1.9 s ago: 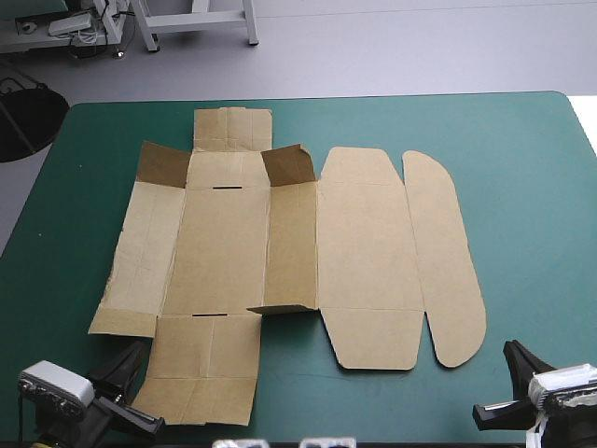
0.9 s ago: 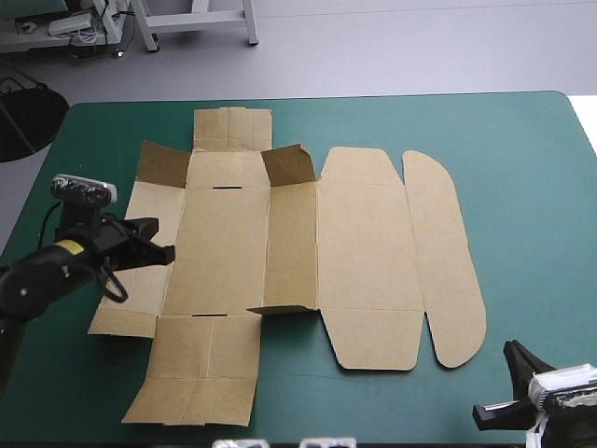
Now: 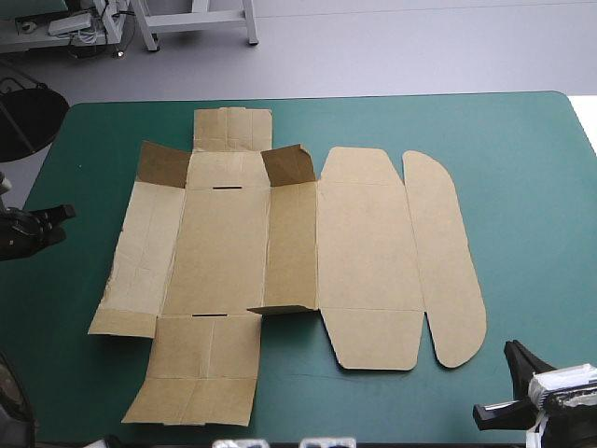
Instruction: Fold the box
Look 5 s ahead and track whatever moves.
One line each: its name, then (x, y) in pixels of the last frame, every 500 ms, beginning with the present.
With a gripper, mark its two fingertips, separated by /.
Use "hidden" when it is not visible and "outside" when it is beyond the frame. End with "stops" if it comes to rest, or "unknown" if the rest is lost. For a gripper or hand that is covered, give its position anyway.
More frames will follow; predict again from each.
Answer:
brown cardboard box: (285, 259) (285, 259) (285, 259) (285, 259) (286, 258) (288, 257) (291, 255) (295, 222) (306, 220) (310, 256) (324, 269)
left gripper: (64, 232)/(59, 239) (83, 260)/(68, 267) (102, 254)/(75, 272) (130, 257)/(97, 274) (156, 260)/(118, 274) (159, 252)/(136, 262) (162, 244)/(155, 249) (173, 193)/(168, 196) (196, 165)/(193, 166) (231, 161)/(230, 156) (264, 163)/(263, 158)

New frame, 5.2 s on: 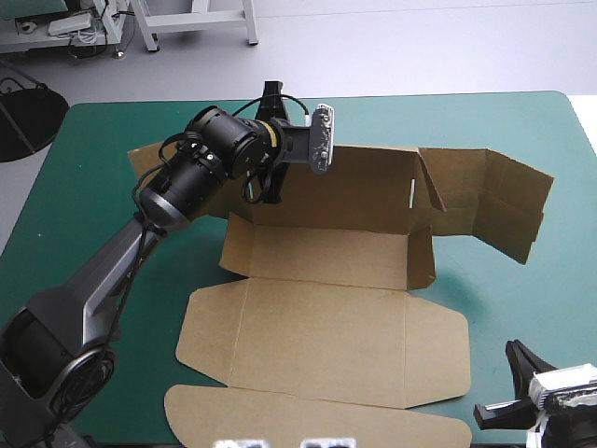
brown cardboard box: (330, 274) (320, 275) (326, 283) (330, 286) (336, 290) (343, 294) (347, 296) (345, 296) (341, 297) stops
left gripper: (277, 164)/(277, 159) (272, 165)/(272, 159) (286, 179)/(286, 174) (286, 184)/(286, 178) (294, 189)/(294, 184) (303, 195)/(303, 189) (307, 197)/(307, 191) (305, 196)/(305, 190) (305, 196)/(305, 191) (306, 197)/(306, 192) (310, 199)/(310, 193)
right gripper: (508, 343)/(517, 341) (519, 335)/(527, 333) (517, 306)/(526, 303) (518, 227)/(524, 222) (492, 151)/(495, 146) (467, 131)/(467, 127) (462, 160)/(462, 156) (466, 176)/(466, 171) (461, 199)/(461, 194) (448, 221)/(448, 217) (434, 243)/(434, 238)

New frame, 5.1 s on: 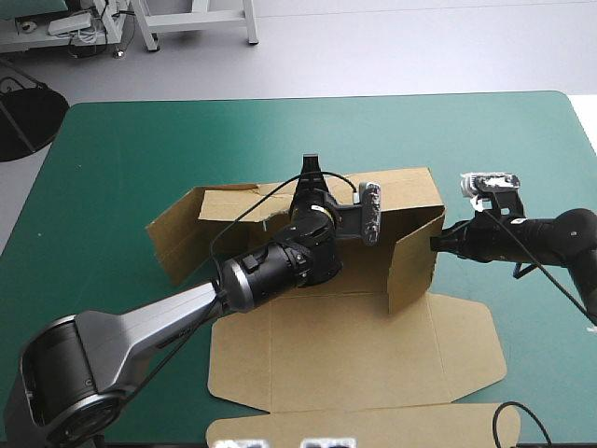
left gripper: (311, 199)/(311, 193) (311, 198)/(311, 192) (312, 196)/(312, 191) (312, 195)/(312, 190) (312, 194)/(312, 188) (316, 199)/(316, 182) (330, 209)/(328, 173) (353, 210)/(353, 172) (381, 201)/(386, 176) (359, 134)/(365, 126) (241, 102)/(246, 98)
right gripper: (432, 245)/(432, 241) (428, 244)/(433, 250) (423, 242)/(433, 259) (422, 242)/(435, 259) (423, 242)/(436, 252) (424, 243)/(437, 248) stops

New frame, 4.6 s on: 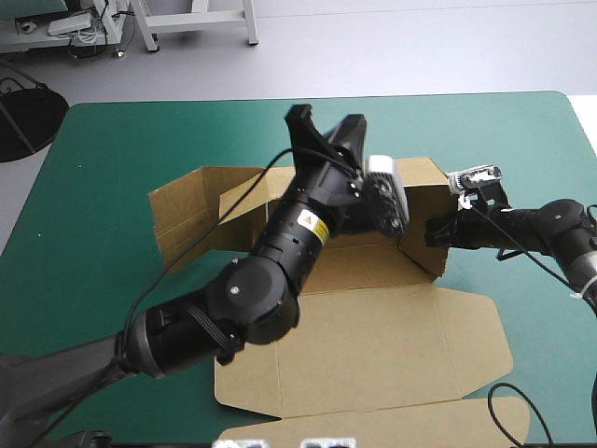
brown cardboard box: (341, 289) (341, 289) (341, 289) (336, 294) (331, 298) (328, 301) (329, 297) stops
left gripper: (354, 120)/(360, 116) (217, 98)/(222, 94) (105, 87)/(109, 84) (106, 125)/(108, 124) (107, 163)/(108, 164) (108, 193)/(107, 197) (109, 194)/(108, 198) (109, 196)/(109, 199) (111, 198)/(110, 201) (116, 199)/(115, 203) (120, 200)/(118, 203)
right gripper: (426, 240)/(437, 245) (426, 238)/(437, 244) (425, 236)/(436, 242) (420, 233)/(430, 237) (414, 230)/(424, 232) (409, 223)/(419, 225) (407, 206)/(421, 209) (406, 182)/(424, 186) (409, 176)/(424, 180) (400, 202)/(418, 203) (389, 219)/(403, 219)

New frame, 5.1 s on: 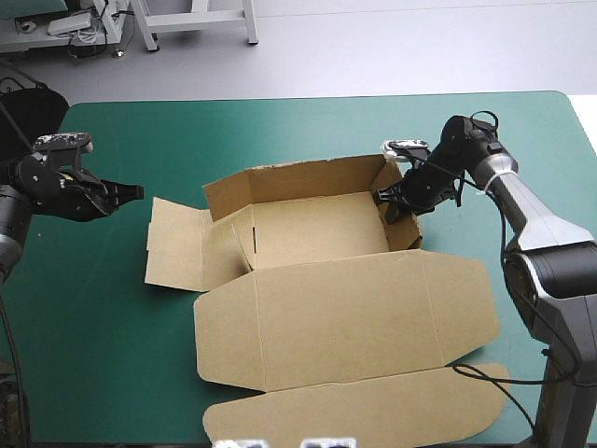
brown cardboard box: (327, 296) (327, 295) (290, 242) (276, 218) (268, 201) (271, 197) (284, 196) (288, 199) (285, 208) (276, 218) (271, 225)
left gripper: (120, 200)/(118, 203) (86, 200)/(83, 203) (32, 190)/(30, 194) (50, 173)/(49, 177) (67, 158)/(67, 163) (93, 147)/(93, 152) (138, 131)/(138, 136) (153, 130)/(154, 136) (156, 135)/(157, 141) (161, 142)/(162, 148) (169, 152)/(170, 159)
right gripper: (388, 220)/(401, 221) (385, 208)/(394, 210) (387, 163)/(395, 166) (388, 145)/(396, 148) (389, 131)/(397, 134) (390, 124)/(397, 127) (388, 119)/(396, 122) (379, 119)/(387, 122) (363, 124)/(370, 126) (345, 127)/(353, 130) (334, 129)/(341, 132)

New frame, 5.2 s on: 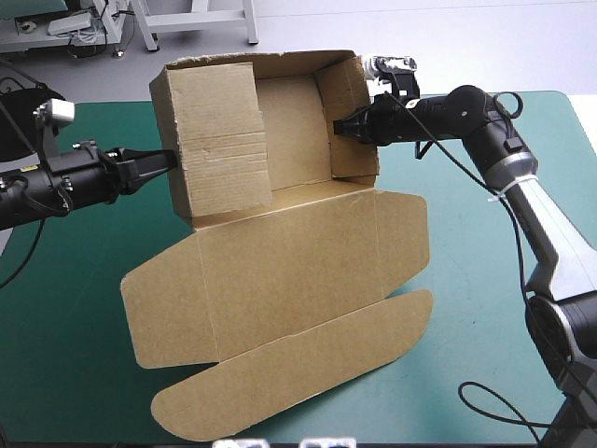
brown cardboard box: (272, 225) (281, 227) (275, 231) (258, 243) (237, 257) (250, 265) (277, 283) (289, 307) stops
left gripper: (174, 155)/(175, 162) (189, 160)/(190, 167) (189, 169)/(189, 177) (170, 181)/(169, 189) (145, 189)/(144, 196) (149, 202)/(147, 207) (182, 215)/(177, 220) (207, 236)/(200, 241) (209, 238)/(197, 241) (225, 238)/(194, 237) (224, 215)/(189, 213)
right gripper: (334, 129)/(341, 132) (336, 131)/(343, 133) (330, 136)/(338, 139) (313, 148)/(320, 151) (294, 163)/(302, 166) (306, 174)/(314, 176) (336, 194)/(343, 195) (353, 228)/(360, 229) (351, 235)/(362, 235) (350, 239)/(373, 235) (341, 215)/(369, 210)

